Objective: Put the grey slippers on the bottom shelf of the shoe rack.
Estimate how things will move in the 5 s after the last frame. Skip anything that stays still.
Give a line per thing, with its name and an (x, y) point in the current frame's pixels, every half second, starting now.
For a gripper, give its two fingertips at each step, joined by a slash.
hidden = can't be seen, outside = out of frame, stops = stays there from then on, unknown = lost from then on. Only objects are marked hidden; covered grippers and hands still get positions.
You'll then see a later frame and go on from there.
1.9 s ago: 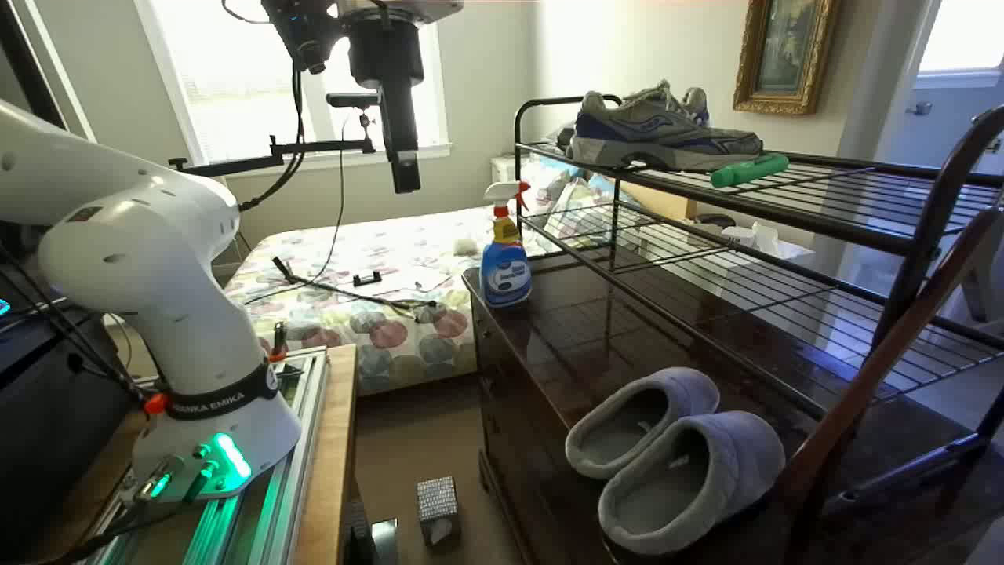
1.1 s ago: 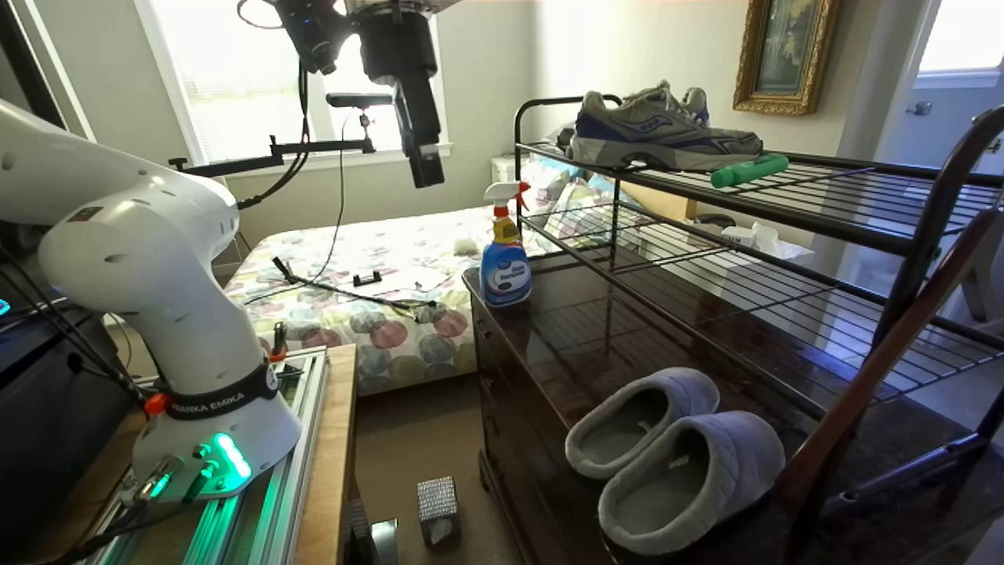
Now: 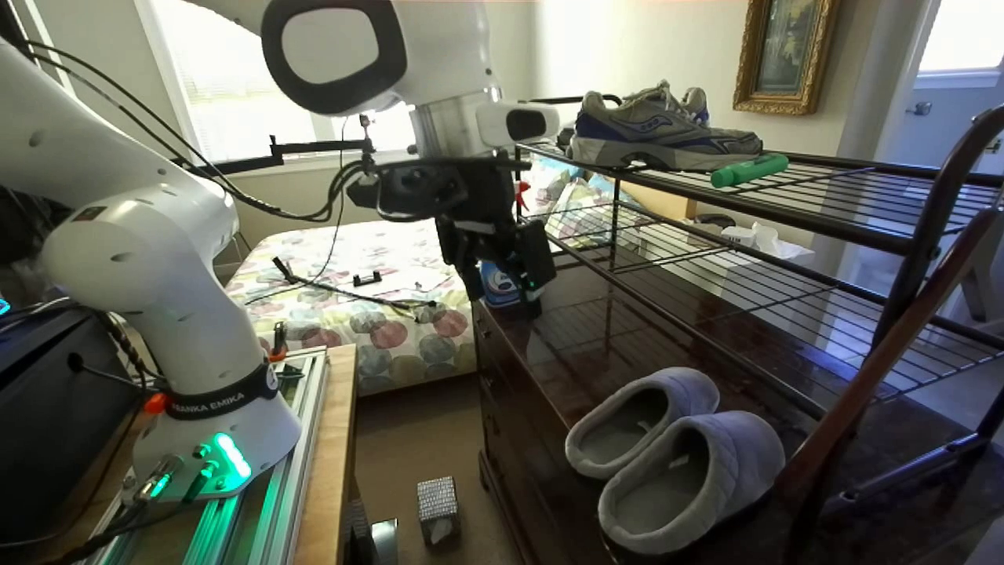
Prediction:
gripper: (532, 317)/(480, 299) (535, 330)/(485, 308) (521, 383)/(470, 348) (546, 396)/(488, 358) (546, 397)/(489, 359) (589, 390)/(536, 351) (642, 428)/(582, 387) (656, 452)/(594, 406) (672, 474)/(608, 420) (669, 485)/(605, 430) (686, 475)/(621, 423)

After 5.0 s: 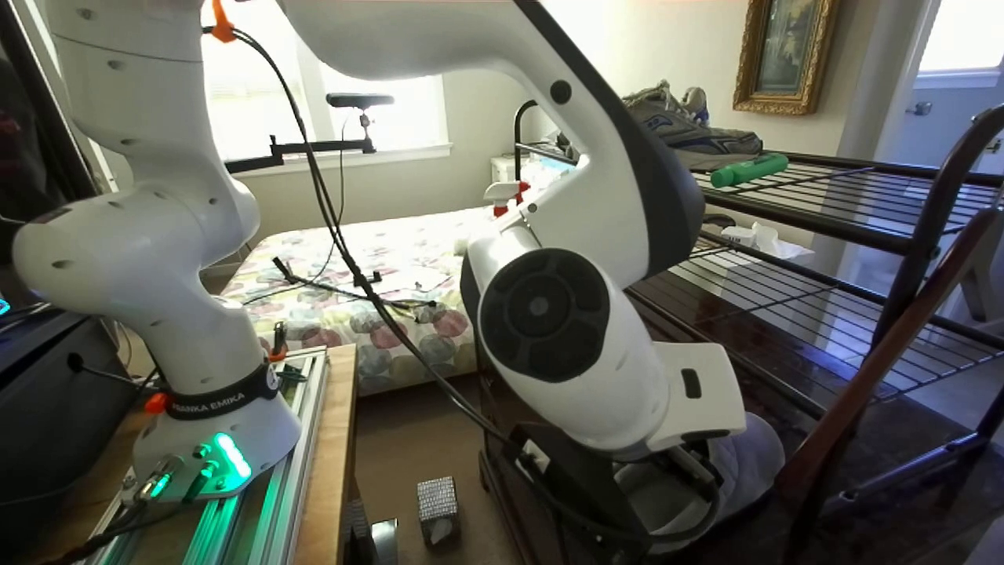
grey slipper: (692, 480) (702, 486) (718, 493) (726, 494) (728, 493) (668, 502) (607, 510) (597, 473) (595, 429) (593, 390) (600, 393)
grey slipper: hidden hidden (640, 421) (647, 426) (660, 436) hidden hidden hidden hidden (555, 342) (561, 343)
gripper: (686, 475)/(621, 423) (705, 461)/(640, 414) (720, 453)/(656, 408) (721, 449)/(675, 417) (707, 440)/(694, 431) (671, 450)/(665, 445) (605, 456)/(599, 449) (578, 416)/(572, 410) (577, 385)/(571, 379) (592, 348)/(586, 342) (598, 351)/(592, 345)

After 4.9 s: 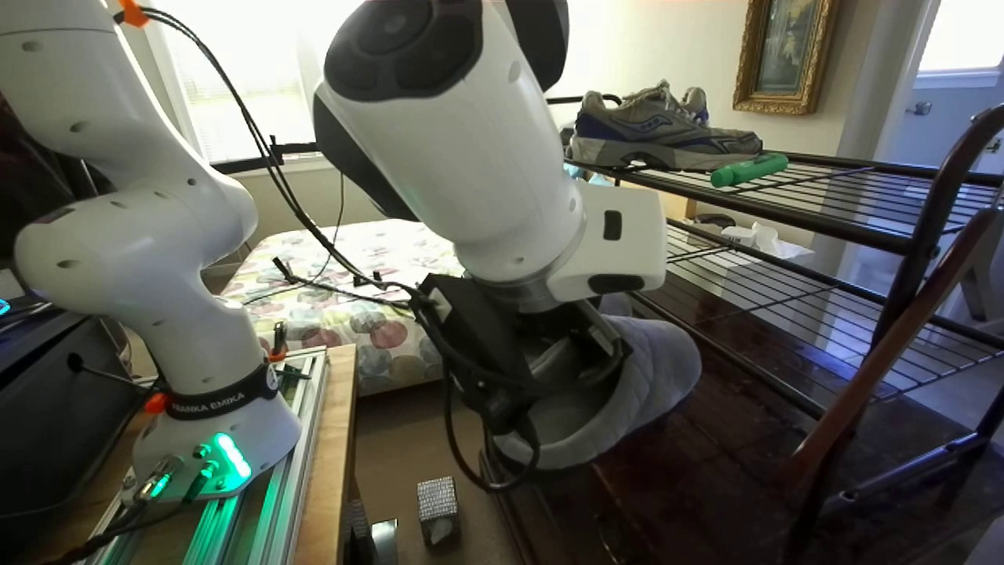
grey slipper: (596, 394) (624, 386) (646, 358) (682, 296) (690, 293) (706, 282) (708, 299) (716, 313) (736, 315) (761, 314) (774, 318)
grey slipper: (559, 344) (581, 337) (604, 314) (635, 262) (642, 259) (658, 252) (661, 271) (668, 283) (686, 284) (708, 283) (722, 286)
gripper: (594, 350)/(588, 344) (622, 348)/(617, 343) (641, 325)/(636, 321) (675, 256)/(669, 253) (676, 259)/(670, 255) (687, 253)/(682, 250) (697, 275)/(692, 271) (712, 289)/(707, 285) (717, 288)/(713, 284) (745, 285)/(739, 281) (767, 291)/(762, 287)

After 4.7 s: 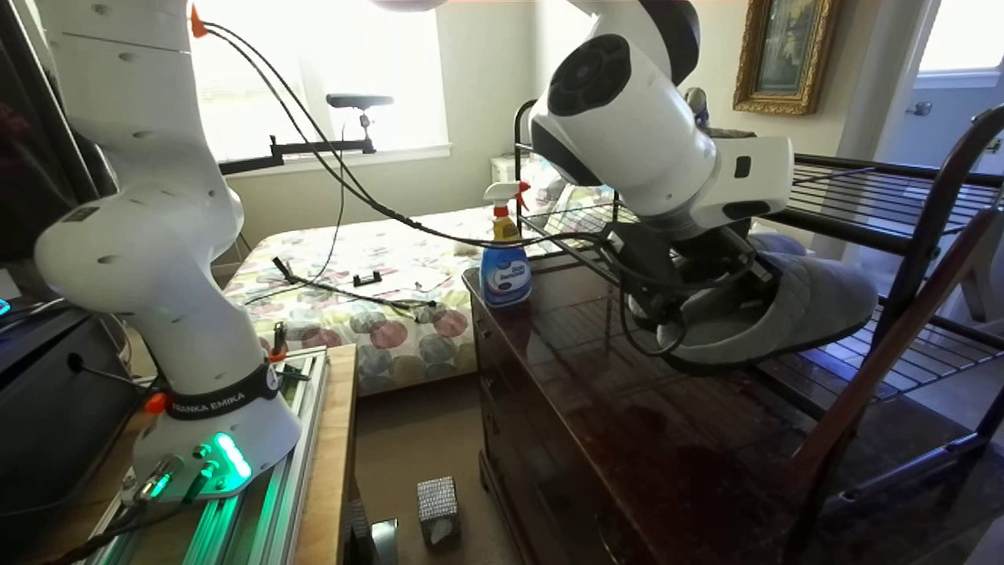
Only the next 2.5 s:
grey slipper: (715, 282) (725, 288) (733, 293) stops
gripper: (757, 286)/(752, 281) (769, 296)/(764, 291) (773, 300)/(767, 295) (781, 303)/(759, 287) (778, 301)/(725, 267) (751, 294)/(695, 260)

